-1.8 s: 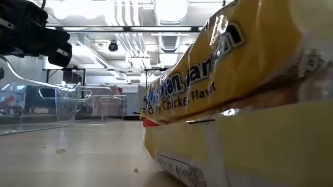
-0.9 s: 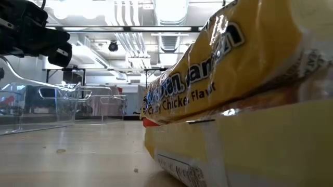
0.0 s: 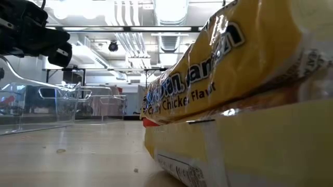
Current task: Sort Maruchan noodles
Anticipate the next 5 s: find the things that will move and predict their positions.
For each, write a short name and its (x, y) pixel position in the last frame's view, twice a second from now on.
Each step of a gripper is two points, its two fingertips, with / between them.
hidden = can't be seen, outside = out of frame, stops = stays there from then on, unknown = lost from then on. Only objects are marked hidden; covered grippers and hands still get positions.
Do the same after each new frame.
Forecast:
robot's left gripper: (67, 37)/(67, 37) (67, 37)/(67, 37) (67, 37)/(67, 37) (67, 37)/(67, 37) (67, 37)/(67, 37) (67, 37)/(67, 37) (67, 37)/(67, 37) (67, 37)/(67, 37) (69, 34)/(69, 34) (76, 39)/(76, 39) (79, 34)/(79, 34)

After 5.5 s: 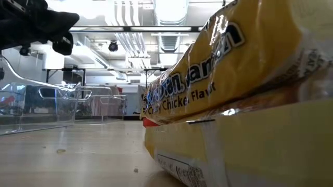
robot's left gripper: (78, 17)/(78, 17) (85, 29)/(84, 28) (93, 37)/(90, 33) (97, 34)/(94, 30) (111, 32)/(110, 28) (133, 46)/(133, 41) (146, 68)/(149, 59) (152, 83)/(156, 70) (162, 93)/(168, 79) (159, 103)/(168, 90) (167, 110)/(176, 96)

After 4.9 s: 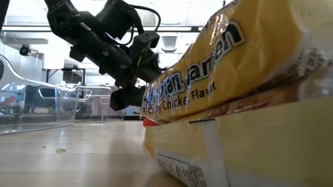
red ramen packet: (162, 123) (163, 123) (165, 123) (168, 122) (169, 122) (168, 121) (167, 120) (166, 119) (166, 118) hidden hidden
robot's left gripper: (165, 109)/(173, 95) (173, 115)/(180, 97) (175, 111)/(180, 93) (177, 104)/(178, 100) (181, 88)/(181, 88) (184, 67)/(184, 67) (184, 53)/(184, 53) (184, 58)/(184, 58) (184, 58)/(184, 58) (185, 61)/(185, 61) (185, 62)/(185, 62)
robot's right gripper: (265, 46)/(264, 47) (264, 46)/(264, 47) (264, 46)/(264, 47) (264, 46)/(264, 47) (264, 46)/(264, 47) (264, 46)/(264, 47) (264, 46)/(264, 47) (264, 46)/(264, 47) (264, 43)/(263, 43) (259, 42)/(259, 42) (246, 50)/(246, 51)

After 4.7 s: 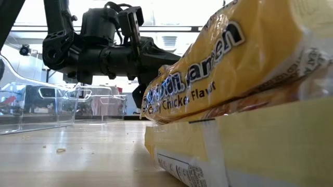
yellow Maruchan ramen packet: (180, 92) (180, 93) (180, 94) (180, 95) (180, 97) hidden hidden hidden (180, 96) (179, 91) (183, 79)
robot's left gripper: (185, 62)/(185, 62) (185, 64)/(185, 64) (185, 65)/(185, 65) (185, 67)/(185, 67) (184, 69)/(184, 69) (184, 69)/(184, 69) (184, 69)/(184, 69) (184, 69)/(184, 69) (185, 67)/(185, 67) (185, 66)/(185, 66) (181, 43)/(180, 42)
robot's right gripper: (255, 44)/(255, 44) (241, 46)/(241, 47) (230, 54)/(230, 54) (232, 67)/(232, 74) (222, 72)/(222, 82) (225, 86)/(225, 98) (223, 84)/(224, 95) (219, 75)/(218, 94) (210, 89)/(207, 104) (198, 96)/(193, 109) (207, 91)/(203, 100)

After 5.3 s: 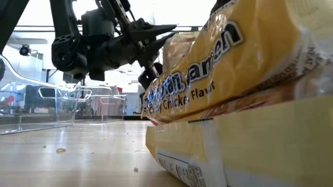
yellow Maruchan ramen packet: (189, 65) (208, 48) (214, 45) (219, 48) (219, 49) (219, 50) (220, 51) (220, 52) (220, 51) (219, 50) (217, 48)
robot's left gripper: (176, 29)/(175, 27) (166, 1)/outside outside outside outside (181, 21)/(181, 21) (194, 4)/(194, 4) (191, 61)/(191, 61) (171, 51)/(171, 51) (151, 72)/(151, 71) (159, 55)/(159, 55)
robot's right gripper: (212, 70)/(209, 79) (216, 43)/(216, 49) (220, 37)/(220, 44) (228, 46)/(227, 52) (229, 47)/(228, 53) (229, 48)/(229, 53) (230, 48)/(229, 53) (231, 49)/(230, 54) (235, 53)/(233, 58) (228, 47)/(227, 52) (227, 46)/(226, 51)

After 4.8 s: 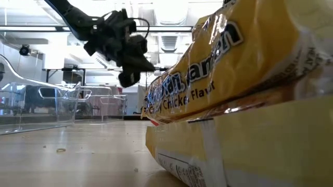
yellow Maruchan ramen packet: (217, 48) (217, 48) (217, 48) (217, 48) (215, 45) (214, 44) (212, 39) (209, 33) (205, 23) (199, 14) (193, 11)
robot's left gripper: (154, 68)/(154, 68) (159, 45)/(159, 45) (153, 55)/(153, 55) (156, 56)/(156, 56) (149, 51)/(149, 51) (166, 25)/(166, 25) (139, 17)/(139, 17) (148, 20)/(147, 16) (171, 40)/(168, 31) (170, 28)/(168, 19) (171, 23)/(169, 14)
robot's right gripper: (227, 46)/(226, 52) (227, 46)/(226, 51) (226, 46)/(226, 51) (225, 45)/(225, 50) (223, 42)/(222, 48) (223, 42)/(222, 48) (220, 38)/(218, 44) (214, 31)/(213, 37) (209, 25)/(207, 30) (204, 18)/(201, 22) (197, 18)/(195, 21)

